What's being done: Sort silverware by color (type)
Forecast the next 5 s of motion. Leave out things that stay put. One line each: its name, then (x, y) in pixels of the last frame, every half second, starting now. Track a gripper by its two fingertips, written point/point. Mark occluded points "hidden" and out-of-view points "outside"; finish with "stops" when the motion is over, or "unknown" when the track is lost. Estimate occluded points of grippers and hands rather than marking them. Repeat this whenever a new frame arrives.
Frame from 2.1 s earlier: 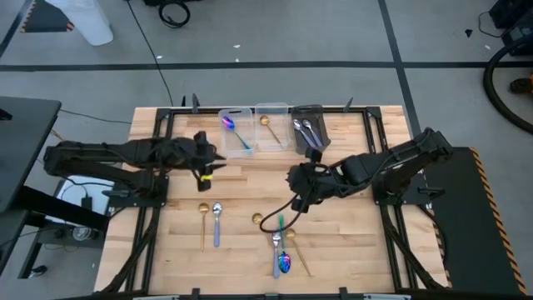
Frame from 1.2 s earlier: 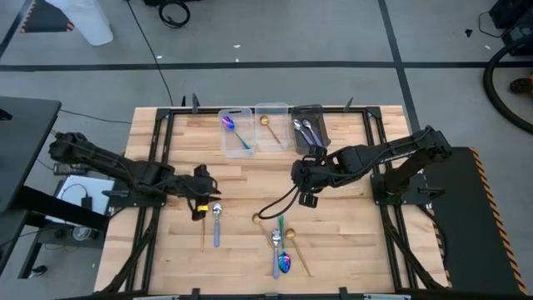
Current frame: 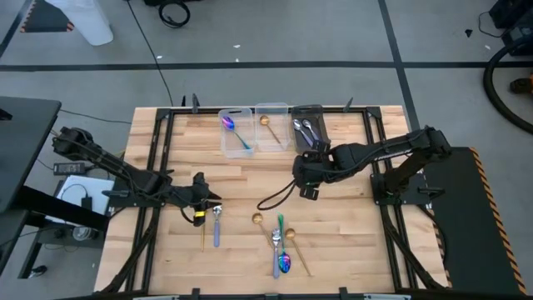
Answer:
robot's right gripper: (303, 174)/(305, 164) (307, 169)/(310, 160) (311, 168)/(314, 160) (313, 168)/(316, 160) (313, 168)/(315, 159) (316, 176)/(317, 168) (318, 179)/(319, 171) (322, 184)/(323, 177) (322, 184)/(323, 178) (322, 185)/(322, 185) (313, 182)/(313, 182)

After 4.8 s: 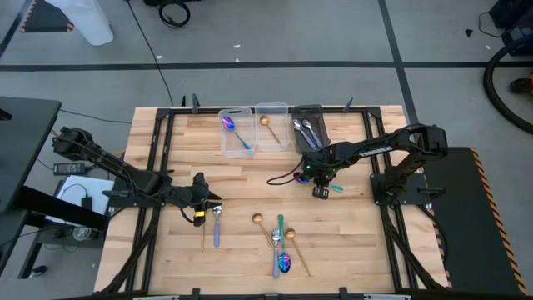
iridescent rainbow spoon: (317, 182) (307, 177) (296, 172) (273, 162) (261, 152) (254, 146) (253, 144) (252, 144) (251, 143) stops
robot's left gripper: (222, 199)/(222, 204) (222, 199)/(222, 204) (223, 199)/(223, 204) (227, 182)/(229, 187) (231, 167)/(233, 172) (232, 157)/(234, 164) (239, 151)/(242, 160) (253, 151)/(257, 160) (257, 145)/(260, 153) (258, 147)/(259, 150) (258, 144)/(258, 145)
robot's right gripper: (317, 183)/(317, 183) (307, 180)/(307, 179) (297, 174)/(297, 174) (274, 164)/(274, 164) (258, 152)/(258, 152) (253, 147)/(253, 147) (252, 146)/(252, 146) (251, 146)/(251, 146) (250, 146)/(250, 145) (250, 142)/(250, 142) (251, 139)/(251, 138)

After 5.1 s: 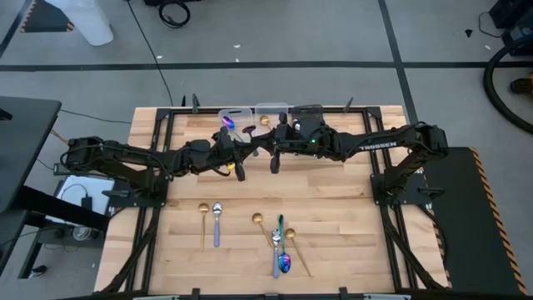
iridescent rainbow spoon: (252, 139) (252, 139) (248, 134) (249, 125) (248, 115) (242, 101) (246, 103) (244, 112) (241, 113) (238, 112) (235, 112)
robot's left gripper: (258, 144)/(258, 145) (257, 144)/(258, 145) (254, 141)/(255, 141) (255, 132)/(255, 133) (254, 122)/(254, 122) (245, 109)/(246, 109) (250, 113)/(250, 114) (250, 122)/(251, 122) (246, 123)/(246, 124) stops
robot's right gripper: (251, 139)/(251, 138) (251, 143)/(254, 134) (264, 146)/(267, 135) (269, 163)/(272, 151) (276, 173)/(279, 162) (279, 183)/(283, 172) (281, 184)/(284, 174) (281, 188)/(285, 177) stops

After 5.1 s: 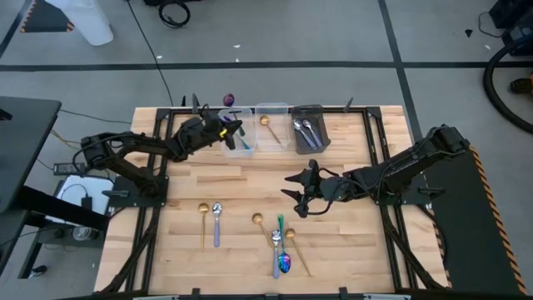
iridescent rainbow spoon: (234, 112) (232, 112) (230, 112) (229, 113) (232, 118) (233, 122) (235, 125) (236, 129) (236, 130) (235, 133) (234, 134)
robot's left gripper: (242, 122)/(242, 122) (240, 124)/(241, 125) (237, 119)/(237, 119) (240, 126)/(241, 126) (243, 131)/(244, 131) (244, 134)/(245, 134) (243, 135)/(245, 135) (242, 136)/(245, 136) (240, 137)/(244, 137) (240, 135)/(243, 136) (236, 133)/(240, 135)
robot's right gripper: (281, 190)/(285, 179) (281, 187)/(285, 176) (278, 175)/(283, 166) stops

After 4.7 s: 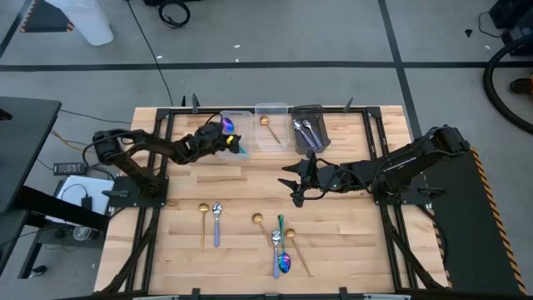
robot's left gripper: (237, 136)/(241, 137) (236, 133)/(240, 135) (236, 138)/(240, 142) (242, 161)/(245, 167) (242, 188)/(242, 194) (221, 205)/(222, 211) (205, 219)/(206, 224) (200, 224)/(202, 227) (201, 221)/(203, 225) (199, 220)/(197, 228) (206, 221)/(199, 224)

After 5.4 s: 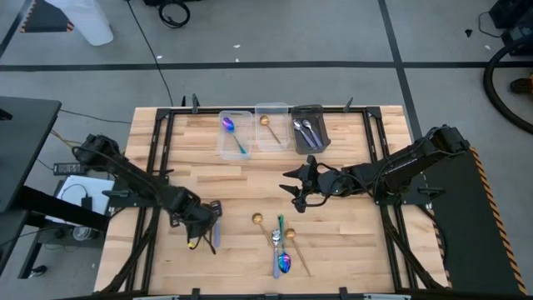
gold spoon: (203, 223) (203, 223) (203, 223) (207, 219) (213, 212) (227, 187) (240, 167) (250, 144) (259, 133) (268, 122) (274, 116)
robot's left gripper: (208, 218)/(201, 220) (207, 218)/(200, 218) (203, 220)/(201, 220) (202, 219)/(201, 219) (214, 210)/(213, 210) (229, 181)/(228, 181) (240, 159)/(240, 159) (249, 133)/(249, 134) (254, 120)/(254, 121) (267, 114)/(267, 115) (273, 110)/(273, 110)

